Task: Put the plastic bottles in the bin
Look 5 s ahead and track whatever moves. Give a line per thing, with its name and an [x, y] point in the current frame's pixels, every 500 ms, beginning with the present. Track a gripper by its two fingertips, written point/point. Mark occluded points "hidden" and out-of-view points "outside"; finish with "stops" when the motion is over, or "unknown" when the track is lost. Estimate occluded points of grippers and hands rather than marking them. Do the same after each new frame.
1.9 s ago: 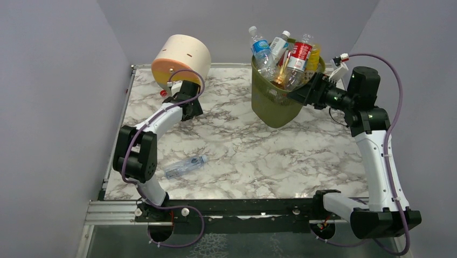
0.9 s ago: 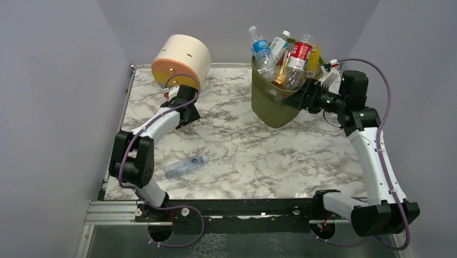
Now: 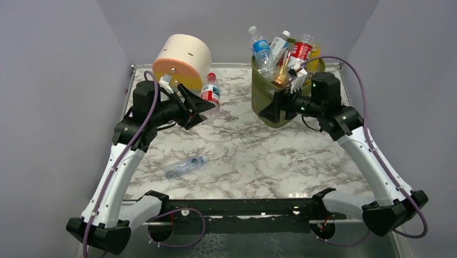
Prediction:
clear bottle with red label and red cap: [210, 96] [210, 104] [215, 109] [217, 110] [222, 110] [237, 104] [274, 61] [299, 44] [316, 48] [317, 55] [315, 61]
left gripper: [216, 105]/[205, 119] [214, 108]/[205, 125] [218, 108]/[212, 126] [220, 107]/[213, 126] [223, 101]/[215, 121] [225, 80]/[217, 99] [223, 75]/[210, 90] [218, 80]/[202, 93] [216, 85]/[199, 96] [216, 88]/[199, 99] [216, 90]/[199, 101]
right gripper: [258, 114]/[276, 98] [250, 123]/[264, 104] [221, 128]/[230, 100] [216, 128]/[220, 99] [219, 125]/[221, 97] [226, 112]/[237, 95] [255, 67]/[279, 55] [287, 50]/[304, 40] [308, 50]/[322, 44] [310, 56]/[324, 50] [307, 62]/[321, 56]

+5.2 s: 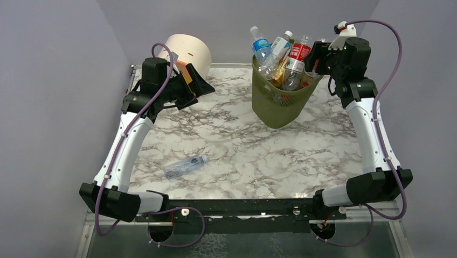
clear bluish plastic bottle: [186, 167] [186, 167] [186, 167] [186, 167] [186, 167] [186, 167] [186, 167] [185, 166] [196, 157] [212, 146] [242, 109]
left gripper: [216, 91]/[199, 102] [215, 91]/[198, 102] [211, 81]/[194, 94] [205, 69]/[189, 84] [202, 62]/[184, 80] [199, 57]/[180, 78] [199, 56]/[180, 76] [200, 56]/[181, 76] stops
right gripper: [306, 64]/[321, 57] [313, 54]/[332, 56] [271, 88]/[286, 78] [230, 126]/[240, 105] [216, 148]/[218, 130] [205, 167]/[198, 152] [196, 172]/[188, 159] [187, 176]/[179, 161] [190, 166]/[187, 151] [198, 150]/[201, 137] [225, 107]/[236, 97]

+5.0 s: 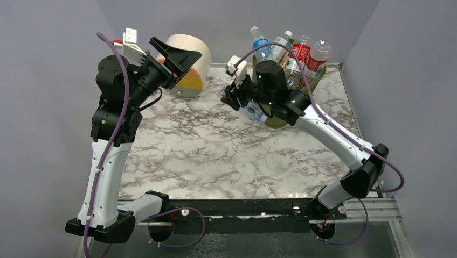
clear bluish plastic bottle: [244, 106] [260, 71] [276, 61] [276, 63] [278, 69] stops
left gripper: [202, 54]/[184, 74] [202, 63]/[186, 80] [203, 63]/[186, 81] [203, 63]/[186, 80] [205, 65]/[188, 81] [206, 69]/[190, 85] [207, 80]/[191, 95] [217, 107]/[202, 107] [232, 128]/[212, 115] [221, 124]/[190, 124] [200, 123]/[167, 124]
right gripper: [227, 103]/[239, 93] [247, 63]/[262, 54] [267, 54]/[283, 50] [266, 57]/[283, 52] [268, 67]/[284, 56] [267, 62]/[288, 48] [275, 62]/[300, 50] [289, 89]/[312, 80] [292, 124]/[309, 112] [296, 131]/[311, 114] [307, 130]/[323, 112]

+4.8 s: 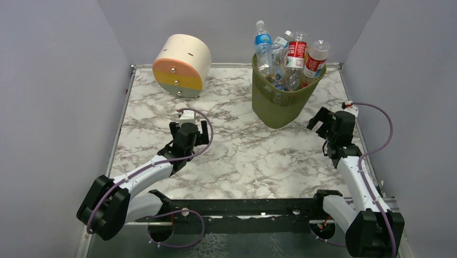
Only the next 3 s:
left gripper: [205, 121]/[173, 123] [191, 125]/[159, 127] [184, 124]/[152, 126] [184, 119]/[153, 118] stops
right gripper: [308, 128]/[323, 108] [305, 133]/[323, 119] [299, 131]/[322, 123] [289, 123]/[321, 120] stops

